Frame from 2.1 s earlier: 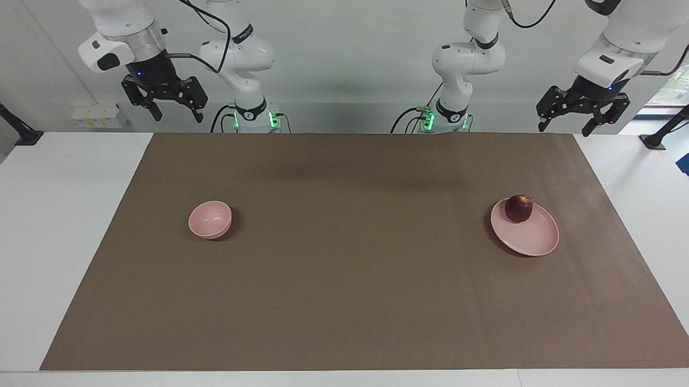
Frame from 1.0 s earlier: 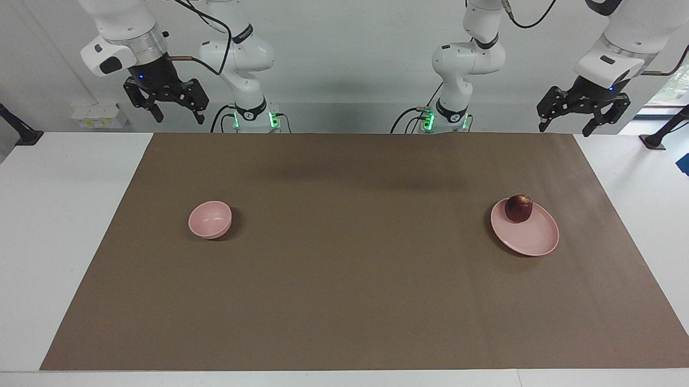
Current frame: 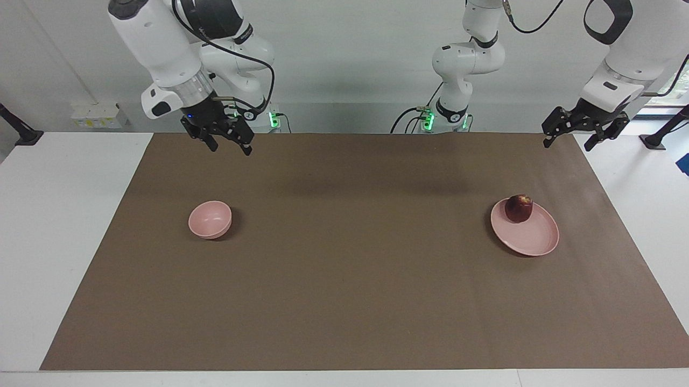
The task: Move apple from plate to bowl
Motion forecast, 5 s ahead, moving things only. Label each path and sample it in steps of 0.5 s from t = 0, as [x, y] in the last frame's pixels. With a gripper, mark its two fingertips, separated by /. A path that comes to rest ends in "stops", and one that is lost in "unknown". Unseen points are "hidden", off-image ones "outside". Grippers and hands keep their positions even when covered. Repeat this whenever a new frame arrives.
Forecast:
dark red apple: [519, 209] [519, 209] [519, 209] [520, 209] [521, 209] [519, 212] [498, 214] [454, 197] [432, 179] [421, 176] [416, 174]
robot's left gripper: [548, 146]/[586, 148] [533, 180]/[567, 182] [514, 202]/[545, 204] [514, 204]/[541, 208] [517, 207]/[536, 210] [516, 212]/[535, 216] [480, 208]/[496, 215] [445, 185]/[456, 195] [428, 173]/[439, 183] [420, 170]/[430, 179] [416, 170]/[427, 179]
robot's right gripper: [216, 149]/[248, 152] [261, 166]/[286, 174] [314, 169]/[333, 182] [339, 176]/[350, 196] [356, 177]/[362, 200] [368, 174]/[365, 202] [379, 168]/[375, 198] [408, 164]/[403, 192] [416, 169]/[410, 196] stops

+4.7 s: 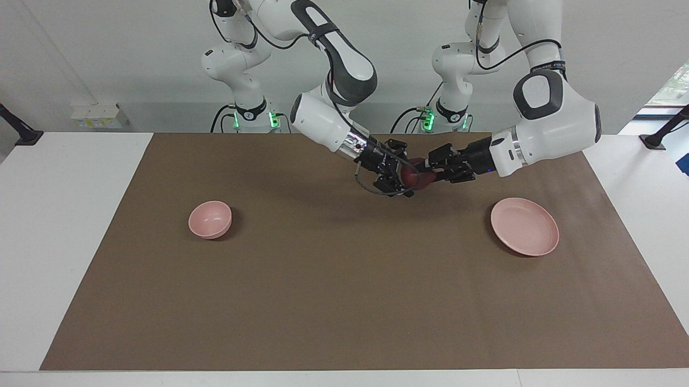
dark red apple: [417, 174] [416, 174] [416, 174] [415, 175] [415, 176] [414, 176] [410, 178] [395, 186] [359, 193] [338, 191] [251, 188]
robot's left gripper: [418, 170]/[429, 179] [416, 170]/[427, 179] [415, 170]/[426, 179] [400, 169]/[420, 182] [397, 171]/[419, 184] [397, 171]/[420, 184] [408, 170]/[431, 183] [446, 179]/[476, 188] [467, 185]/[501, 191] [495, 180]/[533, 183] [533, 144]/[575, 147]
robot's right gripper: [416, 169]/[412, 194] [415, 173]/[411, 193] [415, 173]/[411, 193] [416, 173]/[413, 192] [414, 176]/[410, 195] [414, 176]/[411, 194] [411, 176]/[409, 195] [391, 187]/[395, 202] [348, 200]/[360, 210] [272, 188]/[291, 196] [226, 192]/[247, 198]

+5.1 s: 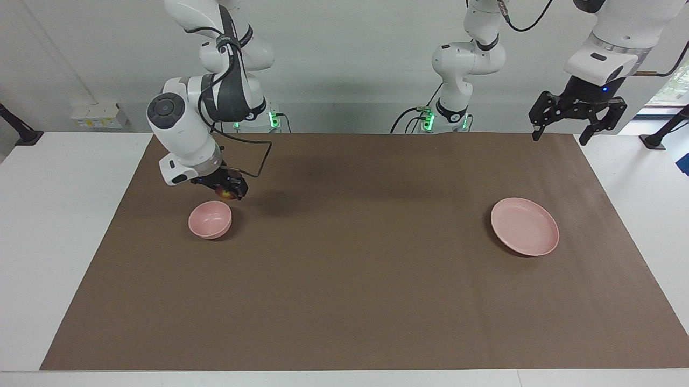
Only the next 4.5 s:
dark red apple: [228, 187] [216, 186] [207, 197] [207, 212] [212, 219] stops
robot's left gripper: [536, 139]/[580, 143] [538, 123]/[581, 127] [538, 122]/[580, 124] [542, 122]/[584, 123] stops
robot's right gripper: [220, 192]/[241, 198] [202, 192]/[224, 197] [194, 198]/[217, 201] [194, 222]/[216, 226] [196, 223]/[221, 227] [188, 212]/[219, 216] [166, 145]/[202, 149] [177, 126]/[214, 130] [174, 122]/[210, 127] [164, 123]/[201, 127]

